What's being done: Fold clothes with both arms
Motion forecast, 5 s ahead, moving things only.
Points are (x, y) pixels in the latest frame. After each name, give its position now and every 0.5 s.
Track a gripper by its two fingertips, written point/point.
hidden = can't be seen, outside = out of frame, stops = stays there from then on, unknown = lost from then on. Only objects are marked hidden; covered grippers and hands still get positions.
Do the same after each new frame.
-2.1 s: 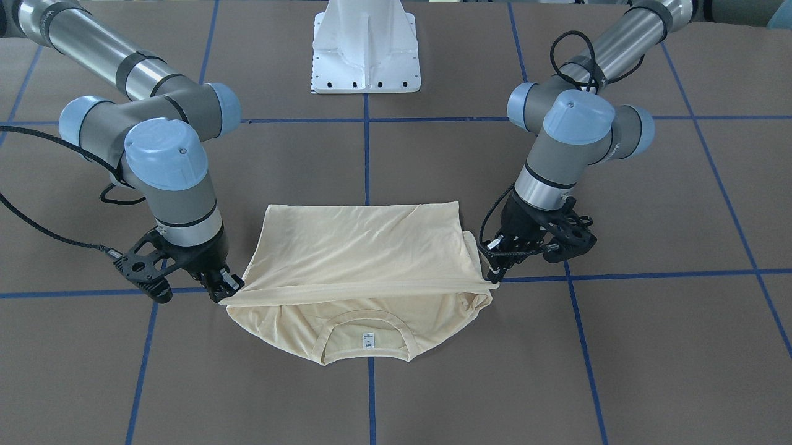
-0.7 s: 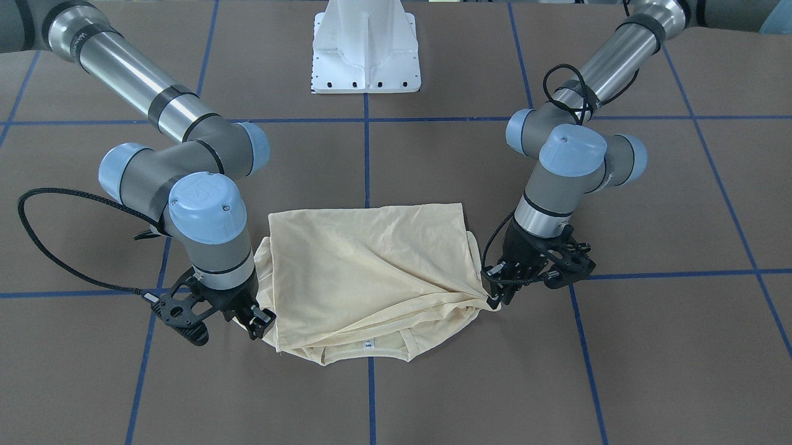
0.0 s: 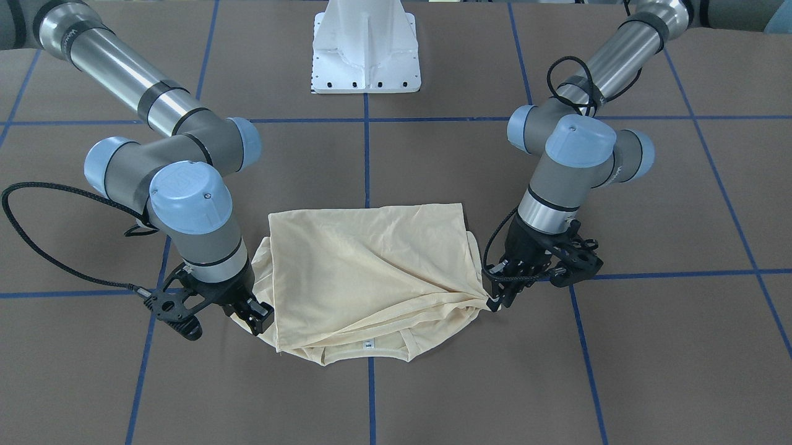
robot's left gripper: (504, 304)/(491, 308) (508, 290)/(496, 293) stops
robot's right gripper: (258, 330)/(233, 312) (263, 342)/(238, 324) (278, 352)/(253, 336) (285, 348)/(261, 334) (288, 351)/(266, 338) (289, 349)/(270, 338) (281, 344)/(280, 344) (280, 345)/(280, 345) (249, 337)/(249, 336) (237, 333)/(236, 333) (254, 343)/(240, 335)

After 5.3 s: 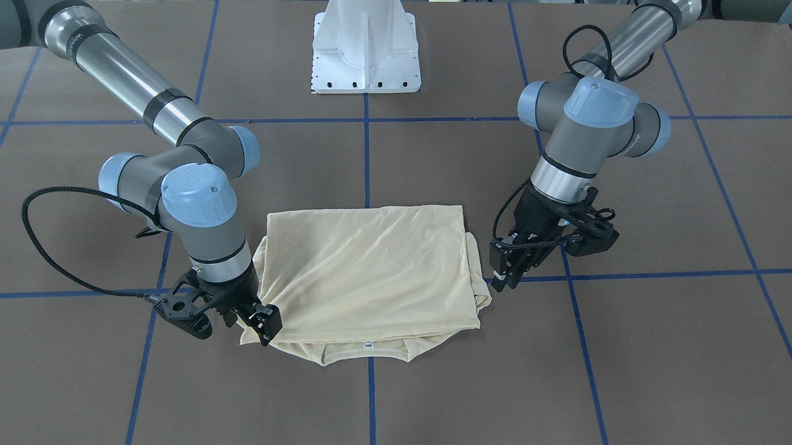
cream T-shirt: (364, 281) (364, 281) (364, 281) (364, 281) (363, 280) (362, 279) (347, 252) (330, 220) (325, 199) (323, 183) (323, 183)
robot's left gripper: (508, 286)/(496, 289) (508, 286)/(496, 289) (509, 286)/(496, 288) (511, 285)/(498, 287) (510, 284)/(497, 286) (509, 283)/(497, 286) (509, 283)/(496, 285) (508, 282)/(495, 285) (495, 269)/(482, 271) (468, 218)/(452, 220) (451, 178)/(435, 181)
robot's right gripper: (265, 341)/(235, 325) (264, 281)/(235, 265) (280, 239)/(257, 225) (282, 230)/(262, 218) (277, 228)/(265, 221) (264, 215)/(264, 215) (270, 178)/(269, 178) (282, 124)/(282, 123) (294, 80)/(291, 79) (301, 86)/(279, 74) (274, 145)/(247, 127)

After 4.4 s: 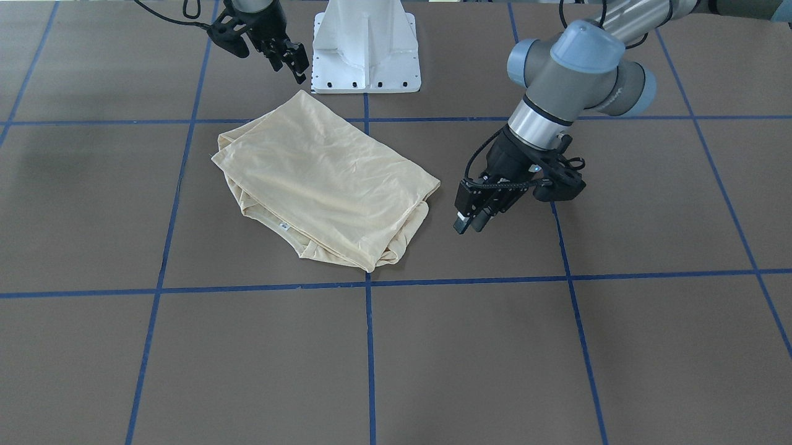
cream T-shirt: (323, 183) (323, 183) (323, 183) (323, 183) (323, 183) (341, 202) (367, 228) (382, 243) stops
robot's left gripper: (474, 231)/(459, 233) (452, 180)/(435, 183) (449, 177)/(433, 181) (440, 179)/(425, 183) (436, 183)/(429, 185) (446, 201)/(445, 202) (457, 266)/(457, 266) (474, 331)/(468, 332) (494, 319)/(470, 322) (508, 293)/(484, 294) (507, 288)/(482, 288)
robot's right gripper: (301, 83)/(281, 72) (278, 132)/(252, 115) (263, 198)/(234, 176) (260, 208)/(230, 185) (258, 212)/(228, 188) (257, 212)/(228, 189) (260, 211)/(230, 188) (268, 209)/(238, 187) (313, 189)/(284, 170) (342, 160)/(316, 142) (342, 162)/(320, 145)

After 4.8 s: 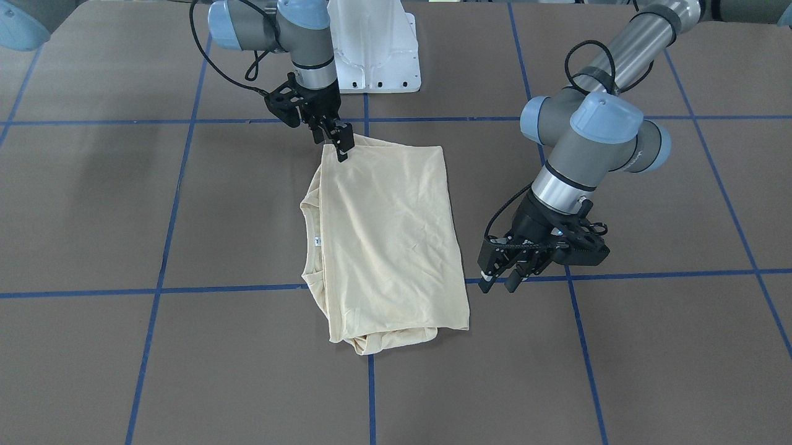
robot's left gripper: (507, 290)/(483, 290) (506, 287)/(481, 287) (507, 285)/(482, 285) (510, 283)/(485, 283) (508, 247)/(487, 248) (466, 179)/(453, 182) (443, 150)/(432, 156) (433, 136)/(421, 142) (433, 138)/(423, 144) (431, 141)/(423, 145) (424, 146)/(423, 147)
robot's right gripper: (343, 160)/(320, 143) (340, 164)/(322, 149) (342, 164)/(328, 153) (338, 158)/(337, 157) (334, 155)/(333, 154) (329, 151)/(328, 150) stops

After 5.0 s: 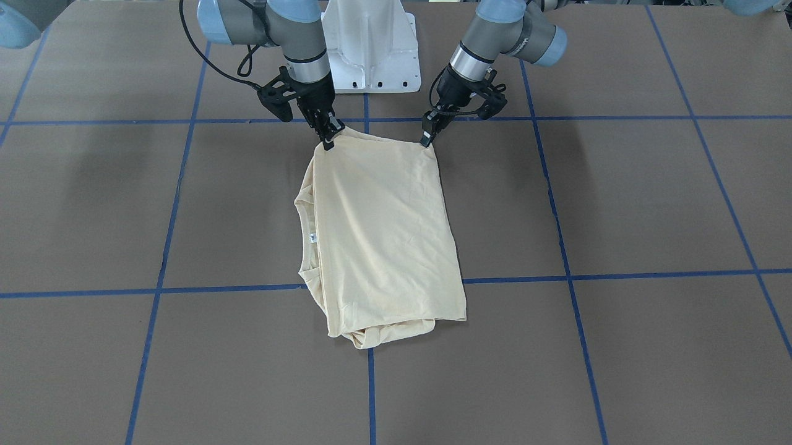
cream T-shirt: (380, 239) (379, 240) (378, 241) (379, 249) (382, 265) (385, 277) (387, 287) (387, 293) stops
robot's left gripper: (424, 146)/(423, 147) (422, 146)/(422, 146) (430, 152)/(430, 152) (431, 170)/(431, 170) (442, 202)/(441, 202) (458, 252)/(457, 253) (465, 286)/(465, 286) (460, 306)/(460, 307) (462, 321)/(461, 322) (487, 347)/(475, 357) (501, 341)/(486, 350)
robot's right gripper: (329, 149)/(328, 148) (330, 144)/(329, 143) (324, 151)/(323, 150) (316, 182)/(315, 180) (320, 220)/(319, 219) (324, 247)/(323, 245) (329, 286)/(329, 284) (339, 305)/(338, 303) (329, 323)/(329, 320) (330, 371)/(320, 334) (333, 368)/(312, 324)

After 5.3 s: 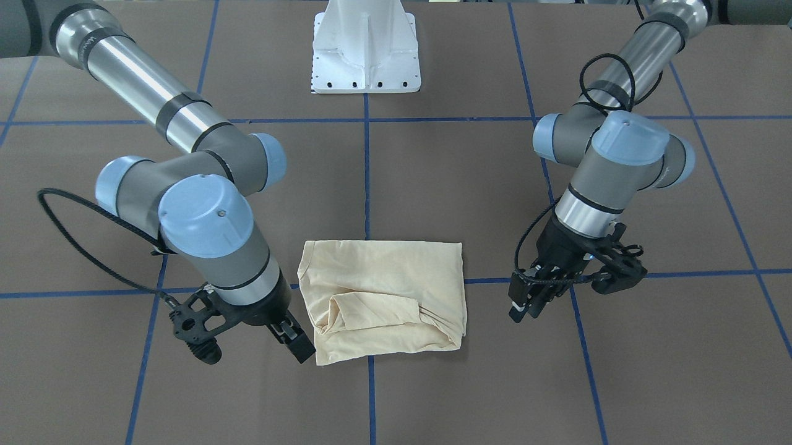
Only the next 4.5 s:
robot's left gripper: (528, 317)/(512, 321) (631, 285)/(611, 282) (741, 252)/(717, 246) outside outside outside outside outside outside outside
robot's right gripper: (305, 355)/(275, 317) (155, 349)/(115, 325) outside outside outside outside outside outside outside outside

